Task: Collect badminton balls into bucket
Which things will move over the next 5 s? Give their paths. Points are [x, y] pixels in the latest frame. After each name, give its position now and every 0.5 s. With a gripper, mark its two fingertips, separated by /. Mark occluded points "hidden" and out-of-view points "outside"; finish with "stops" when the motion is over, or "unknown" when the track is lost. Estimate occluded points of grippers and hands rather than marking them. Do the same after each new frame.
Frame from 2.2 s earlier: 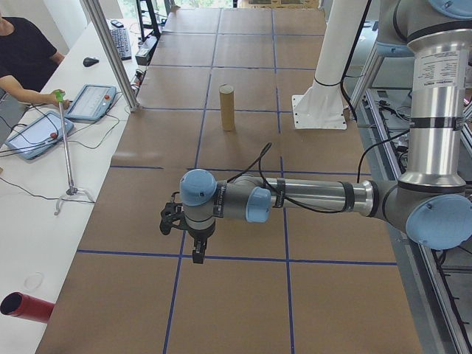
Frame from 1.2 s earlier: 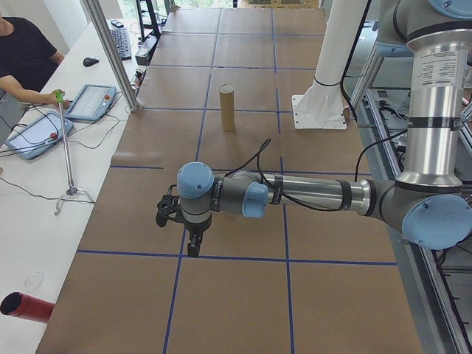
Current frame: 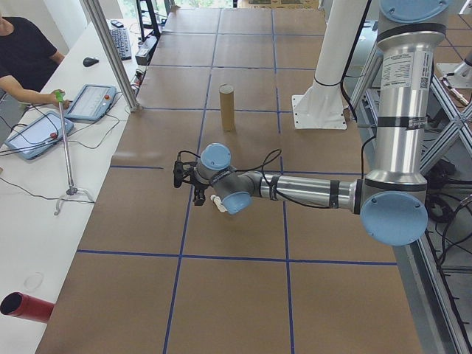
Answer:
white shuttlecock: [218, 203] [219, 203] [219, 203] [219, 203] [221, 201] [222, 200] [224, 194] [229, 170] [234, 145] [235, 122] [233, 109]
black robot gripper: [198, 206]/[201, 199] [206, 207]/[209, 199] [215, 208]/[217, 200] [221, 208]/[223, 200] [222, 205]/[223, 198] [222, 202]/[224, 197] [223, 195]/[225, 191] [227, 170]/[230, 167] [230, 145]/[234, 142] [231, 119]/[236, 117] [231, 108]/[236, 106]

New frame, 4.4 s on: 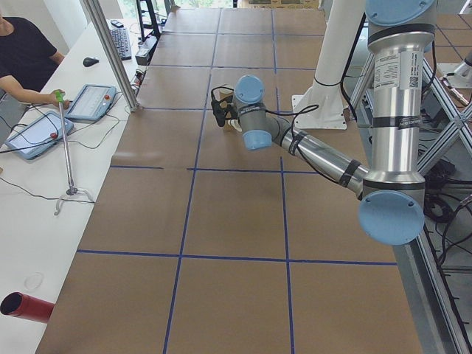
white shuttlecock: [235, 124] [233, 111] [231, 98] [229, 89] [226, 80] [224, 71] [225, 74] [226, 77] [226, 83] [226, 89] [226, 89]
black robot gripper: [231, 121]/[236, 119] [231, 110]/[236, 108] [231, 99]/[237, 97] [230, 89]/[233, 87] [228, 80]/[229, 77] [226, 70]/[225, 66] [228, 73]/[227, 70] [229, 76]/[228, 73] [230, 78]/[233, 76] [229, 80]/[235, 78] [216, 80]/[225, 76]

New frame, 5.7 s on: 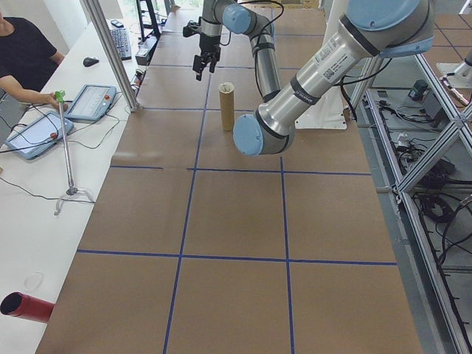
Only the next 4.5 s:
black robot gripper: [198, 80]/[212, 72] [184, 105]/[200, 95] [178, 152]/[188, 142] [173, 201]/[177, 191] [180, 244]/[185, 237] [184, 257]/[189, 251] [187, 264]/[192, 259] stops

